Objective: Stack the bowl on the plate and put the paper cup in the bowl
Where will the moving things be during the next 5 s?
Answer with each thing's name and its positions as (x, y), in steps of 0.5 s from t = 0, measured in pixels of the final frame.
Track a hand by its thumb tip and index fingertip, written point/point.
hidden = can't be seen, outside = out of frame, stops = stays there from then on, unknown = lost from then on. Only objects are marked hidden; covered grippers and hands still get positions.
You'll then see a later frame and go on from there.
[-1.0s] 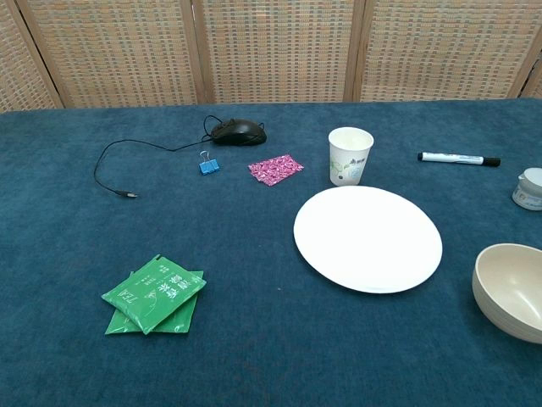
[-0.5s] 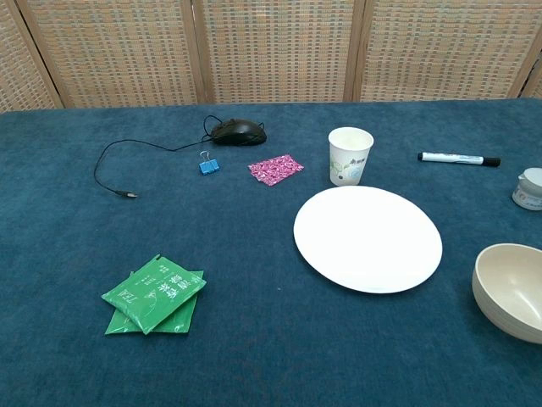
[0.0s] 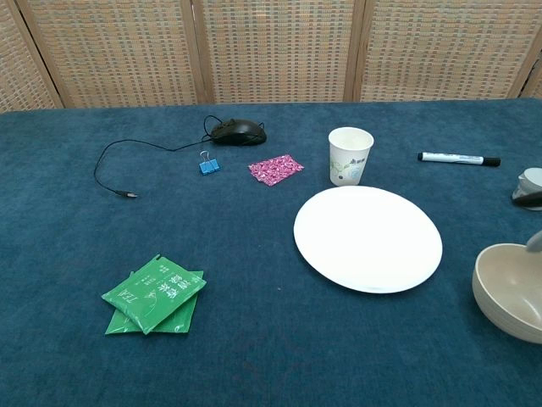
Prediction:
beige bowl: (524, 293) (524, 293) (506, 287) (456, 210) (384, 185) (344, 198) (347, 207) (345, 211) (362, 218) stops
five-fingered robot hand: (540, 293)/(528, 248) (540, 326)/(514, 306) (540, 321)/(534, 315) (508, 221)/(496, 214) (435, 182)/(421, 174) (380, 196)/(368, 186) (384, 204)/(373, 195) (384, 206)/(364, 190) (409, 211)/(356, 155) (395, 149)/(345, 95) (372, 137)/(340, 104)

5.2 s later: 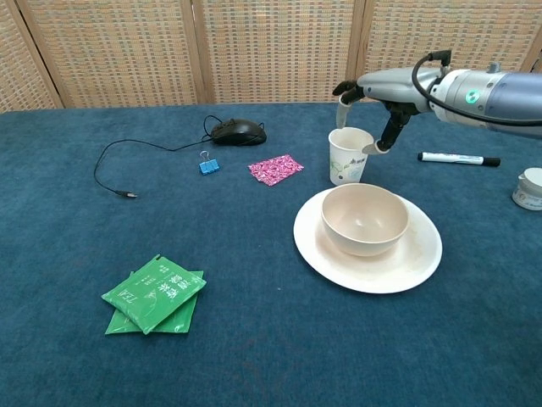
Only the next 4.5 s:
white paper cup with green print: (350, 156) (350, 156) (338, 149) (354, 134) (373, 149) (381, 182) (362, 196) (360, 203) (359, 210) (368, 210)
five-fingered robot hand: (363, 150)/(340, 128) (360, 167)/(346, 148) (351, 150)/(347, 141) (374, 132)/(368, 121) (398, 149)/(391, 138) (408, 186)/(400, 177) (385, 199)/(377, 192) (385, 205)/(371, 196) (397, 202)/(356, 184) (422, 188)/(379, 165)

